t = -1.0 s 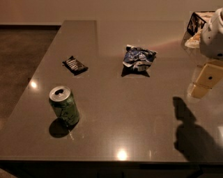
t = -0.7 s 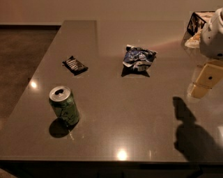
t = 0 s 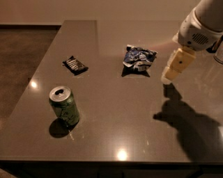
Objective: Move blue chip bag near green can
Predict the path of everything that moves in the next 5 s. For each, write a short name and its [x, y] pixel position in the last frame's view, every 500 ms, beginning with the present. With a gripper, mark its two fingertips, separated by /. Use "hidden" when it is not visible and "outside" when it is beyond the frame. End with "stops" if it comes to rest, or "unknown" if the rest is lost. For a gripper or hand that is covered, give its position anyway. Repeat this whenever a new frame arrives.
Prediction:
blue chip bag: [139, 58] [139, 58] [139, 58] [139, 58] [138, 57] [135, 57] [130, 60] [122, 66] [112, 76] [105, 87] [102, 93]
robot gripper: [165, 82]/[173, 39] [149, 75]/[164, 41] [141, 71]/[157, 43] [137, 69]/[151, 45] [136, 67]/[146, 49] [137, 65]/[140, 58] [135, 64]/[136, 61] [131, 70]/[132, 66] [125, 82]/[125, 78] [120, 91]/[121, 86] [117, 96]/[118, 90]

